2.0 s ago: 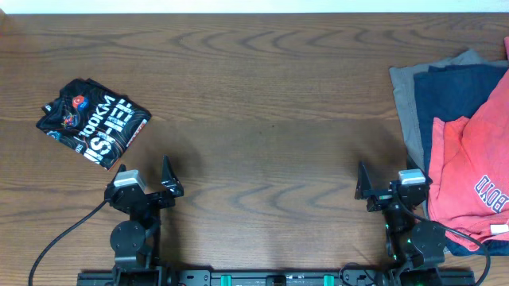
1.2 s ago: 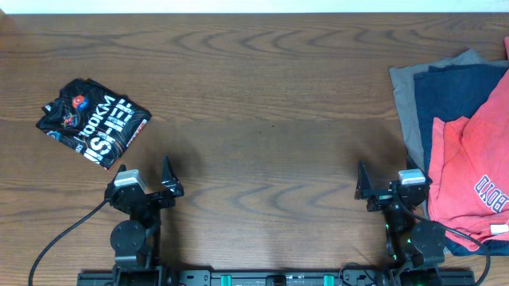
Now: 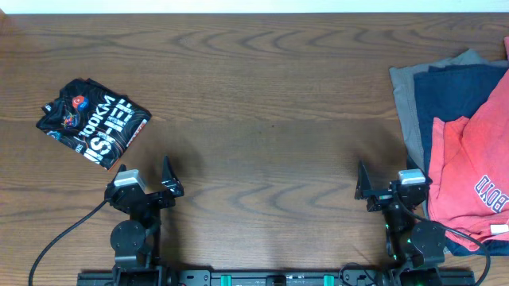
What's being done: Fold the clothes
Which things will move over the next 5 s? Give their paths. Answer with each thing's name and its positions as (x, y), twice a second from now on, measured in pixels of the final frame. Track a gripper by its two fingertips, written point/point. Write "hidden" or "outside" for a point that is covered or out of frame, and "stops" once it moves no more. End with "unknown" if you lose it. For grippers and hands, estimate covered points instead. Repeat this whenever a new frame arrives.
red soccer t-shirt: (476, 168) (476, 168) (476, 168) (476, 168) (476, 166) (475, 149) (450, 124) (416, 129) (386, 137) (386, 137) (387, 131)
navy blue garment: (466, 155) (466, 155) (466, 155) (466, 155) (466, 155) (465, 155) (458, 158) (442, 163) (433, 167) stops
grey garment: (449, 139) (449, 139) (449, 139) (449, 139) (449, 139) (449, 139) (440, 142) (412, 148) (396, 153) stops
robot's left gripper: (125, 166)/(166, 158) (129, 173)/(169, 164) (126, 170)/(167, 158) (134, 173)/(174, 161) (134, 173)/(174, 161) (134, 173)/(174, 161) (134, 173)/(174, 161) (135, 173)/(174, 161) (153, 168)/(190, 156) (208, 176)/(240, 167) (256, 179)/(283, 172)
robot's right gripper: (361, 162)/(405, 157) (372, 162)/(416, 161) (371, 161)/(415, 160) (414, 178)/(451, 196) (439, 207)/(439, 207) (457, 126)/(457, 126) (345, 147)/(345, 147) (252, 157)/(252, 157) (246, 163)/(268, 146) (366, 141)/(408, 149) (379, 148)/(421, 159)

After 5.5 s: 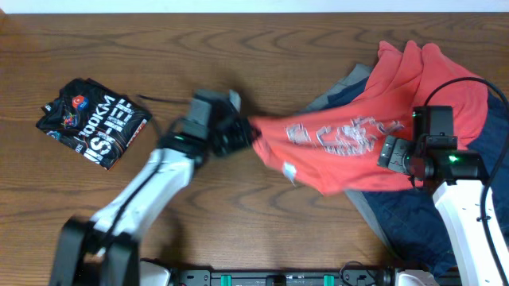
red soccer t-shirt: (388, 126) (302, 98) (291, 86) (278, 84) (272, 84) (272, 84) (269, 89) (261, 103) (253, 117) (249, 123) (249, 123)
navy blue garment: (433, 167) (433, 162) (433, 161) (433, 159) (458, 164) (473, 176) stops
grey garment: (396, 153) (396, 153) (396, 153) (396, 151) (437, 153) (458, 160) stops
robot's left gripper: (258, 128)/(258, 128) (183, 107)/(185, 106) (145, 47)/(148, 46) (162, 116)/(194, 98) (206, 151)/(239, 140) (219, 149)/(253, 141) (260, 136)/(291, 131) (253, 165)/(254, 165) (173, 193)/(197, 188) (175, 191)/(200, 185) (175, 189)/(201, 183)
robot's right gripper: (389, 151)/(430, 164) (367, 149)/(402, 155) (334, 162)/(365, 160) (350, 142)/(372, 141) (459, 146)/(483, 164) (430, 111)/(455, 129) (364, 122)/(397, 131) (363, 125)/(398, 132) (359, 146)/(394, 153) (339, 147)/(371, 159) (352, 151)/(353, 151)

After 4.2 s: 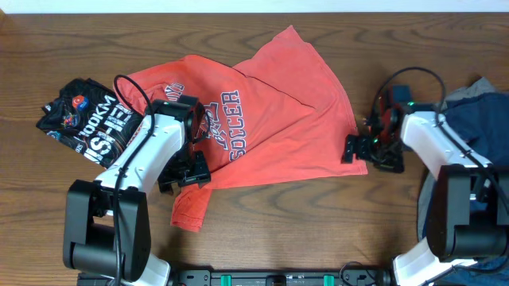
red soccer t-shirt: (249, 123) (249, 123) (249, 123) (249, 123) (249, 123) (257, 125) (270, 128) (280, 130) (280, 130) (282, 129) (288, 126)
robot's left gripper: (174, 193)/(199, 187) (175, 190)/(200, 184) (175, 189)/(201, 183) (175, 187)/(202, 181) (175, 187)/(202, 181) (175, 187)/(202, 180) (180, 187)/(208, 181) (196, 186)/(224, 180) (209, 185)/(235, 185) (228, 190)/(228, 190) (192, 128)/(193, 128)
robot's right gripper: (343, 160)/(377, 168) (345, 140)/(366, 149) (346, 150)/(358, 155) (358, 176)/(379, 187) (339, 160)/(359, 174) (350, 169)/(350, 169) (399, 149)/(399, 149) (425, 149)/(425, 149) (425, 151)/(425, 151) (424, 152)/(424, 152) (429, 130)/(429, 130)

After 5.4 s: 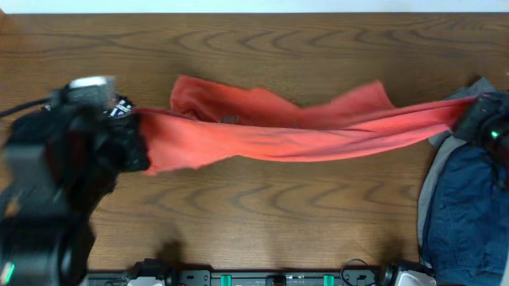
red soccer t-shirt: (290, 126) (301, 151) (292, 103) (266, 20) (290, 68) (287, 122) (287, 127) (289, 119) (289, 114) stops
robot's left gripper: (137, 114)/(138, 113) (99, 97)/(100, 97) outside outside (147, 104)/(148, 104) (160, 191)/(161, 190) (156, 167)/(156, 166) (164, 127)/(164, 127) (164, 121)/(181, 113) (149, 157)/(174, 144) (152, 168)/(177, 155)
robot's right gripper: (474, 105)/(474, 105) (501, 87)/(501, 87) (457, 13)/(457, 13) outside (456, 87)/(456, 87) (420, 159)/(420, 159) (414, 157)/(414, 157) (419, 130)/(419, 130) (411, 115)/(423, 121) (410, 147)/(427, 154) (409, 161)/(419, 166)

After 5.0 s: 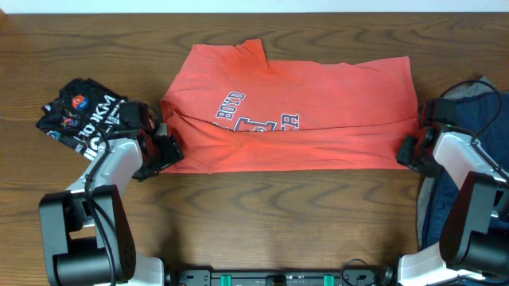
red soccer t-shirt: (289, 114) (288, 122) (281, 144) stops
robot's left gripper: (152, 168)/(177, 155) (165, 167)/(166, 166) (146, 205)/(151, 201) (136, 191)/(149, 180) (175, 173)/(194, 169) (202, 194)/(221, 195) (212, 196)/(212, 196) (199, 202)/(217, 204) (202, 205)/(214, 206) (207, 207)/(208, 207) (203, 191)/(205, 192)
robot's right gripper: (409, 161)/(419, 166) (413, 167)/(413, 167) (409, 190)/(410, 190) (405, 170)/(421, 178) (401, 161)/(418, 169) stops

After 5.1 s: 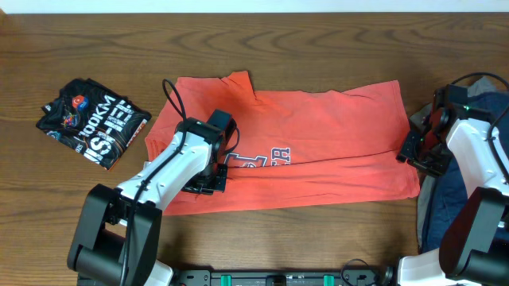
robot's left gripper: (202, 192)/(204, 193) (201, 181)/(202, 181) (204, 154)/(205, 154) (205, 154)/(206, 154) (206, 150)/(208, 150) (202, 149)/(204, 149) (197, 148)/(198, 148) stops
robot's right gripper: (401, 160)/(419, 169) (401, 158)/(419, 166) (398, 162)/(414, 170) (401, 168)/(403, 169) (395, 126)/(409, 134) (388, 154)/(400, 160) (391, 158)/(403, 164) (393, 144)/(405, 150) (390, 134)/(403, 140) (404, 159)/(404, 159) (396, 164)/(396, 164)

